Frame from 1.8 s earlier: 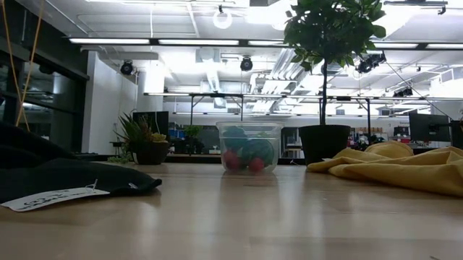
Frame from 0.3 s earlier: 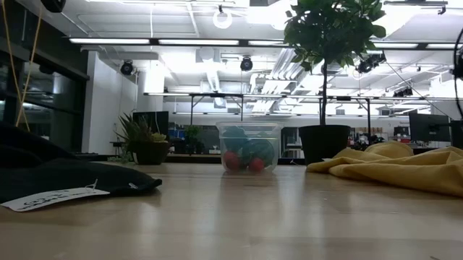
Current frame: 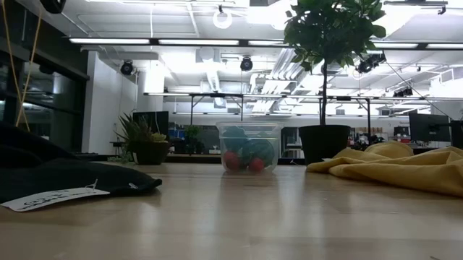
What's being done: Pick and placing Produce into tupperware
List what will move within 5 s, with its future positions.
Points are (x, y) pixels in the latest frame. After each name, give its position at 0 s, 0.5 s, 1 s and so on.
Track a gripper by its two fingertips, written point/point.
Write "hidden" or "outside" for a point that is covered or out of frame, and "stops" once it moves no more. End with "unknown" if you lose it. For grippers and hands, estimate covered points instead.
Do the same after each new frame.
robot's right gripper: outside (370, 3)/(370, 3) outside outside (342, 22)/(342, 22) (346, 36)/(346, 36) (350, 38)/(350, 38) (349, 38)/(349, 38) (349, 38)/(349, 38) (348, 41)/(348, 41) (353, 35)/(353, 35)

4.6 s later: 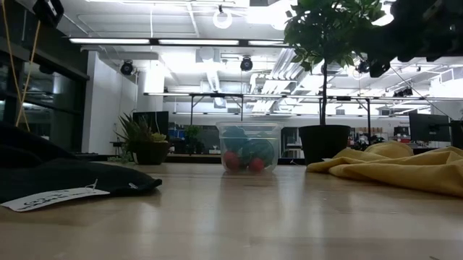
robot's right gripper: (348, 41)/(348, 41) (354, 37)/(354, 37) (356, 72)/(356, 72) (363, 92)/(363, 92) (369, 81)/(369, 81) (372, 58)/(372, 58) (369, 62)/(369, 62) stops

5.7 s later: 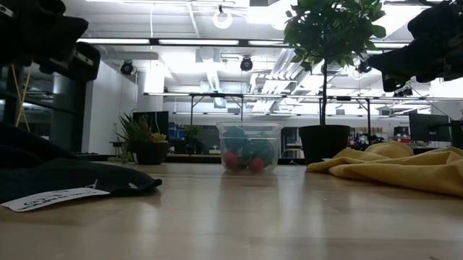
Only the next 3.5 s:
robot's left gripper: (85, 23)/(85, 23) (91, 32)/(91, 32) stops

